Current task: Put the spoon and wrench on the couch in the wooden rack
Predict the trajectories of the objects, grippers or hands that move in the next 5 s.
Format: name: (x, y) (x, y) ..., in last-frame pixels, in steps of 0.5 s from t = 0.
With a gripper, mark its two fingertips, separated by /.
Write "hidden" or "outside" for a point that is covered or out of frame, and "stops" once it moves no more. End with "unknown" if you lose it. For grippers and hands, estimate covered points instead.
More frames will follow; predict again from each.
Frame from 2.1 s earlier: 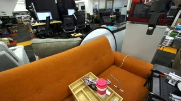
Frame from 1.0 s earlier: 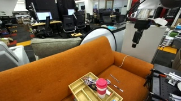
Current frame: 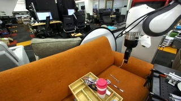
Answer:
gripper: (128, 56)/(126, 62) (123, 63)/(120, 68) (123, 63)/(120, 68) (120, 67)/(116, 73) (118, 74)/(113, 79) (117, 74)/(112, 79) (117, 79)/(113, 84) (116, 81)/(112, 87) stops

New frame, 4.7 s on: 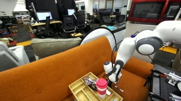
large metal spoon: (114, 85) (114, 85) (114, 85) (114, 86) (114, 86) (113, 85) (113, 82) (111, 78) (106, 77) (99, 77) (96, 81)
gripper: (115, 82)/(111, 87) (114, 81)/(111, 87) (114, 83)/(112, 87) (112, 84)/(112, 84) (112, 85)/(112, 85) (112, 83)/(112, 84) (111, 80)/(111, 81) (111, 77)/(110, 77) (106, 73)/(106, 73) (98, 75)/(98, 76) (96, 79)/(96, 80)

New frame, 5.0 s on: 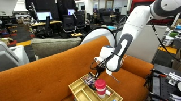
gripper: (96, 79)/(96, 80) (95, 76)/(94, 79) (99, 69)/(96, 73) (109, 69)/(105, 73) (112, 70)/(108, 74) (112, 71)/(108, 75) (115, 74)/(110, 76) (116, 76)/(111, 79) (117, 76)/(112, 79) (117, 77)/(112, 79) (117, 78)/(113, 79)

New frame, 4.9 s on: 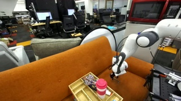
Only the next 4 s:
small silver wrench: (115, 78) (114, 78) (114, 77) (112, 76) (109, 74) (105, 72) (101, 74) hidden hidden
gripper: (117, 77)/(113, 79) (116, 79)/(115, 79) (116, 78)/(115, 78) (114, 78)/(113, 78) (110, 75)/(110, 75) (107, 70)/(106, 71) (102, 74)/(102, 74) (103, 83)/(103, 83) (103, 82)/(102, 84)

